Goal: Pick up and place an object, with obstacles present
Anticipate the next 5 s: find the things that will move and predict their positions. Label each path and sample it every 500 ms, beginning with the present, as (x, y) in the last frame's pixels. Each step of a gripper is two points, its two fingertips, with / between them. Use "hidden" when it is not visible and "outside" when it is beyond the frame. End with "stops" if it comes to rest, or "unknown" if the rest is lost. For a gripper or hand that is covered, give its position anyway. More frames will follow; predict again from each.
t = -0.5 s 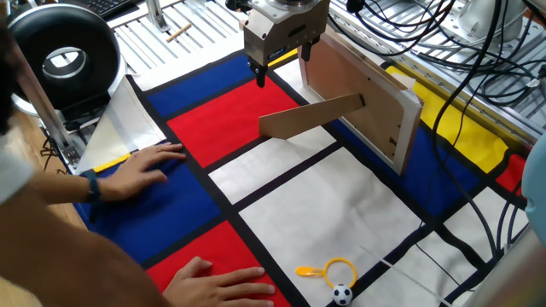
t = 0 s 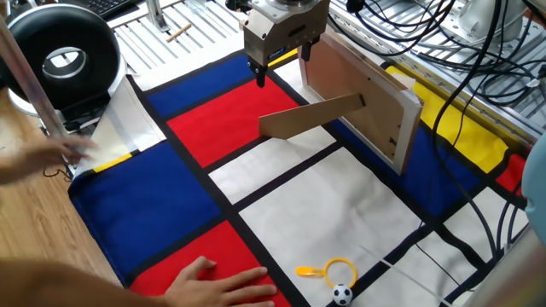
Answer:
gripper: (265, 82)/(308, 58) (265, 82)/(308, 58) (265, 82)/(308, 58) (265, 82)/(308, 58) (265, 82)/(308, 58) (267, 81)/(305, 59) (272, 62)/(275, 61) (271, 61)/(273, 59) (273, 62)/(275, 60) (255, 49)/(258, 47) (221, 16)/(223, 15)

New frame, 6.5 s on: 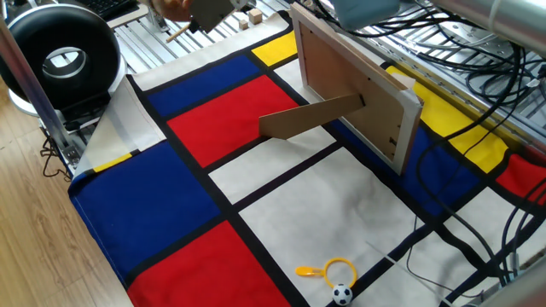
gripper: (203, 9)/(205, 7) (207, 12)/(210, 10) (231, 36)/(233, 34) (267, 57)/(269, 55) (305, 52)/(307, 50) (357, 41)/(357, 39) (390, 42)/(390, 39) (397, 47)/(395, 44) (407, 53)/(404, 51) (420, 53)/(418, 50) (424, 45)/(423, 42)

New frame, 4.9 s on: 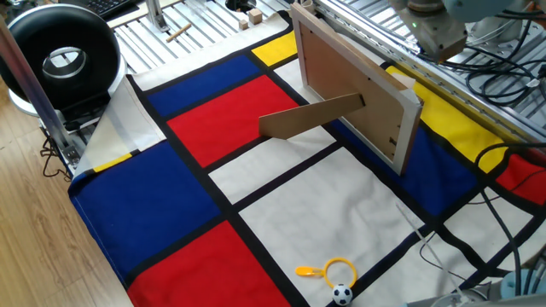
gripper: (425, 46)/(423, 43) (410, 51)/(409, 48) (406, 55)/(405, 52) (407, 53)/(407, 50) (402, 59)/(402, 57) (399, 73)/(399, 71) (393, 80)/(394, 78) (398, 75)/(398, 72) (395, 75)/(396, 73) (388, 79)/(392, 67) (385, 83)/(394, 60)

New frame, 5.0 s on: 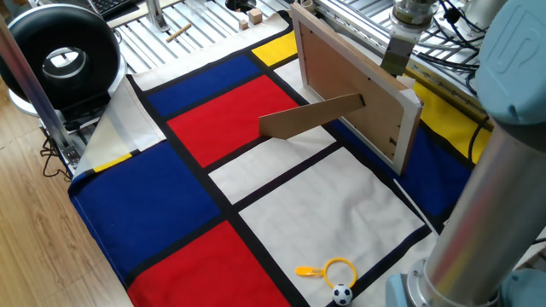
wooden cube: (401, 87) (401, 87) (401, 87) (401, 87) (401, 87) (401, 87) (401, 87) (401, 87) (400, 84) (400, 77) (398, 69)
gripper: (386, 83)/(395, 60) (388, 91)/(397, 69) (390, 96)/(399, 73) (390, 99)/(400, 76) (392, 99)/(400, 82) (394, 100)/(401, 83) (393, 98)/(399, 86) (395, 93)/(397, 90) (395, 91)/(396, 89) (394, 82)/(395, 80) (392, 70)/(393, 69)

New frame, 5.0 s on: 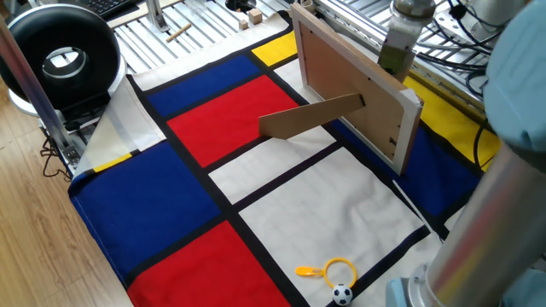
wooden cube: (398, 69) (396, 59) (393, 55) (396, 53) (399, 49) (396, 39) (392, 29) (390, 24) (386, 18) (368, 23) (328, 51)
gripper: (392, 71)/(393, 70) (391, 62)/(392, 60) (387, 57)/(388, 55) (391, 49)/(391, 46) (396, 48)/(396, 46) (394, 39)/(394, 37) (389, 28)/(388, 26) (384, 22)/(383, 19) (385, 17)/(384, 15) (371, 14)/(370, 12) (339, 37)/(339, 35)

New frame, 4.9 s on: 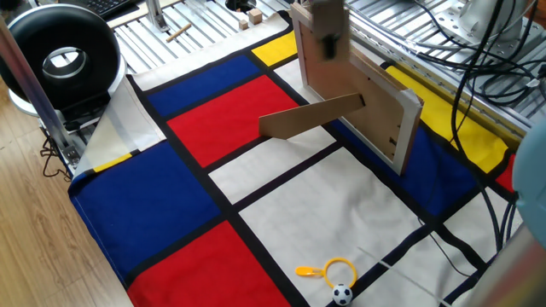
wooden cube: (333, 44) (308, 80) (287, 109) (272, 128) (263, 131) (255, 130) (249, 145) (247, 153) stops
gripper: (336, 40)/(336, 38) (305, 81)/(306, 79) (285, 115)/(286, 112) (272, 131)/(273, 129) (257, 134)/(258, 131) (248, 141)/(262, 116) (235, 143)/(253, 110) (230, 123)/(252, 91) (238, 78)/(256, 56) (248, 33)/(250, 31) (237, 37)/(240, 35)

